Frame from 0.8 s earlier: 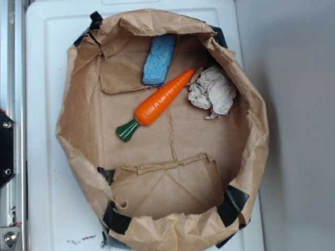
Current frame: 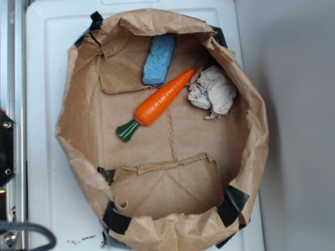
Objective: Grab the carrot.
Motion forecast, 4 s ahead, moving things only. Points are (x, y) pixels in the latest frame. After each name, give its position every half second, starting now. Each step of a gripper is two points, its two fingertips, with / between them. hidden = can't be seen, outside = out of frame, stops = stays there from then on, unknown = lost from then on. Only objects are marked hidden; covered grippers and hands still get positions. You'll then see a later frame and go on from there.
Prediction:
orange toy carrot: (157, 104) (157, 104) (157, 104) (157, 104) (157, 104) (157, 104) (151, 101) (145, 98) (141, 89)
black robot gripper: outside (86, 86)/(92, 133) (175, 76)/(178, 120) (175, 76)/(178, 120) (169, 79)/(174, 117) (157, 86)/(164, 115) (149, 87)/(156, 112) (143, 87)/(149, 108) (138, 79)/(144, 100)

